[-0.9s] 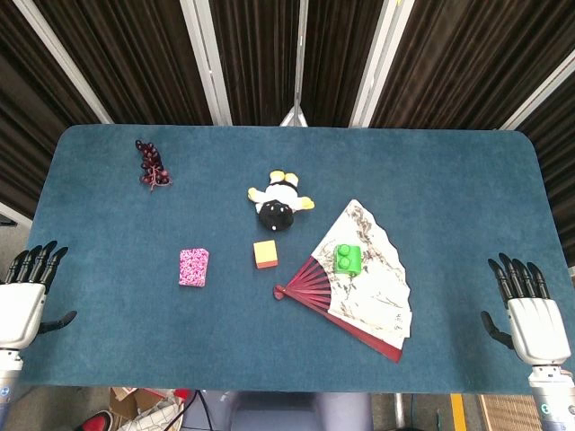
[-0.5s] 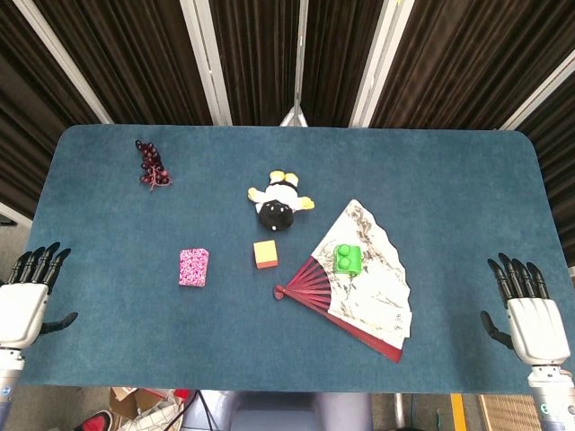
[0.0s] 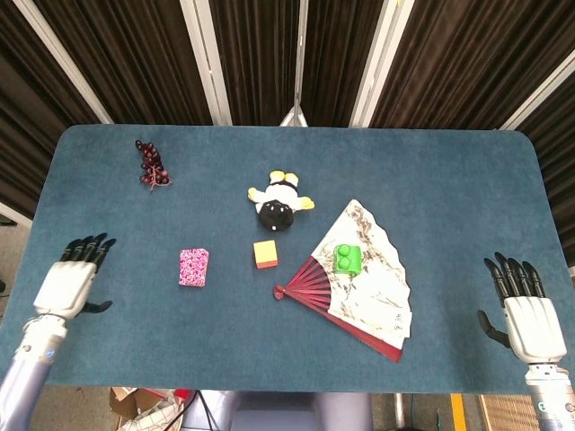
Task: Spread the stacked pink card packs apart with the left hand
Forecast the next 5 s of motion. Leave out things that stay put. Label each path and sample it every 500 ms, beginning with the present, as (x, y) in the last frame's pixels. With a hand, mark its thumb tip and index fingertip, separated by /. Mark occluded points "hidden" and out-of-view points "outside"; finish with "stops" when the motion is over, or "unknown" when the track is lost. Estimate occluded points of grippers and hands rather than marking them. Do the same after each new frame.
pink patterned card pack: (193, 267) (193, 267) (193, 267) (194, 269) (194, 269) (192, 281) (211, 289) (223, 295) stops
pink patterned card pack: (193, 268) (193, 268) (193, 268) (194, 270) (194, 270) (192, 282) (212, 290) (224, 295) stops
left robot hand: (111, 303)/(115, 240) (172, 293)/(181, 237) (188, 291)/(197, 241) (190, 292)/(199, 246) (189, 292)/(200, 245) (184, 305)/(199, 256) (198, 311)/(215, 257) (194, 304)/(207, 248) (183, 293)/(191, 242) (196, 299)/(206, 250) (212, 317)/(229, 266)

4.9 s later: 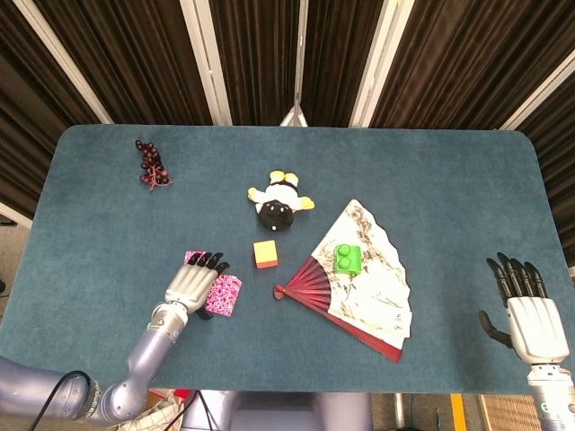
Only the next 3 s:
pink patterned card pack: (223, 295) (223, 295) (226, 297) (223, 287) (183, 292) (174, 309) (175, 312)
left robot hand: (211, 317)/(228, 265) (214, 319)/(231, 268) (218, 318)/(233, 272) (217, 311)/(230, 264) (176, 316)/(187, 267) (167, 331)/(182, 285) (163, 331)/(178, 273)

